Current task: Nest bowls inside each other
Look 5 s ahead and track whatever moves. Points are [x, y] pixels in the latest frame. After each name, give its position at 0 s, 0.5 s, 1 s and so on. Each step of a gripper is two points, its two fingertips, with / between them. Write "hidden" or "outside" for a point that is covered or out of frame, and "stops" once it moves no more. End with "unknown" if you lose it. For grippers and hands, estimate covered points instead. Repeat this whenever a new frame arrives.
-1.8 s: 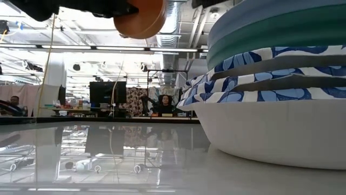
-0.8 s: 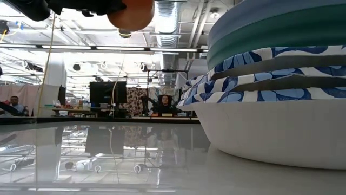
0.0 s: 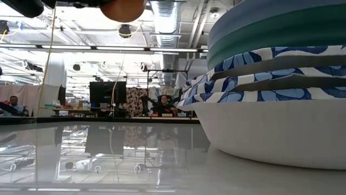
orange bowl: [122, 1] [128, 4] [134, 14] [140, 24] [152, 32] [186, 36] [218, 32] [237, 6] [243, 7] [249, 7] [255, 10]
robot's left gripper: outside [121, 1]/[121, 1] [125, 5]/[129, 5] [121, 15]/[130, 17] [119, 28]/[128, 32] [120, 38]/[128, 42] [123, 52]/[128, 51] [122, 58]/[124, 54] [122, 55]/[123, 50] stops
robot's right gripper: outside [147, 6]/[153, 8] [151, 18]/[152, 18] [153, 22]/[153, 22] [165, 36]/[165, 36] [186, 49]/[187, 49] [236, 50]/[236, 50] [265, 22]/[265, 23] [275, 34]/[275, 34] [284, 60]/[284, 60] [280, 67]/[280, 68]

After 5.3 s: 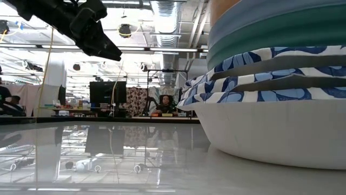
orange bowl: [257, 15] [268, 23] [265, 21] stops
blue bowl: [287, 35] [287, 31] [280, 30] stops
green bowl: [287, 55] [286, 48] [279, 46] stops
robot's left gripper: [120, 58]/[120, 55] [120, 59]/[120, 55] [119, 60]/[119, 56] [119, 60]/[119, 57] [118, 62]/[118, 59] [117, 63]/[117, 60] [115, 65]/[115, 62] [114, 67]/[114, 64] [112, 69]/[112, 65] stops
robot's right gripper: [277, 68]/[277, 69] [286, 90]/[286, 91] [280, 64]/[281, 70] [281, 49]/[282, 73] [295, 34]/[295, 63] [271, 4]/[270, 28] [281, 36]/[279, 51] outside/[273, 7] [281, 44]/[281, 45] [283, 46]/[282, 48] [295, 62]/[295, 63]

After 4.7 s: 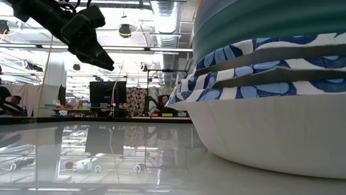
robot's left gripper: [113, 68]/[112, 64] [108, 73]/[107, 69] [107, 75]/[106, 71] [108, 74]/[107, 69] stops
robot's right gripper: [277, 41]/[277, 43] outside outside outside outside outside outside outside outside outside outside

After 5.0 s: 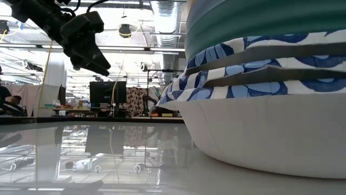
robot's left gripper: [108, 74]/[109, 68] [107, 74]/[108, 68] [102, 74]/[97, 66] [104, 37]/[85, 23] [100, 22]/[76, 9] [94, 10]/outside outside outside outside outside outside
robot's right gripper: outside outside outside outside outside outside outside outside outside outside [290, 0]/[291, 1]

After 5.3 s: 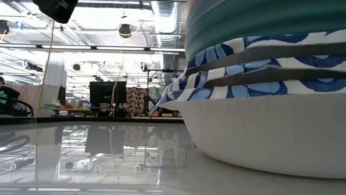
robot's left gripper: outside [72, 9]/outside [53, 19]/outside [51, 19]/outside [51, 19]/outside [51, 17]/outside [51, 18]/outside [51, 20]/outside [58, 23]/outside [59, 28]/outside [60, 29]/outside
robot's right gripper: outside outside outside [306, 12]/[306, 13] [291, 21]/[291, 21] [312, 48]/[312, 49] [291, 49]/[297, 56] [298, 42]/[305, 55] [289, 25]/[296, 38] [273, 37]/[274, 39] [260, 48]/[260, 48]

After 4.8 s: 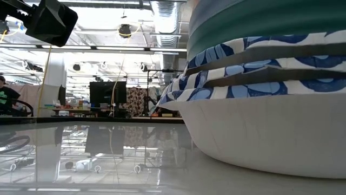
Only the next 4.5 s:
robot's left gripper: [60, 28]/outside [60, 30]/outside [60, 30]/outside [61, 30]/outside [65, 49]/[12, 23] [64, 60]/[19, 38] [79, 60]/[47, 40] [88, 67]/[66, 46] [97, 69]/[80, 52] [104, 74]/[91, 60]
robot's right gripper: [267, 43]/[268, 45] [253, 65]/[254, 66] [247, 80]/[248, 80] [238, 60]/[239, 60] [249, 51]/[252, 50] [259, 52]/[268, 51] [291, 70]/[299, 67] [283, 92]/[286, 89] [282, 97]/[282, 94] [290, 109]/[287, 106]

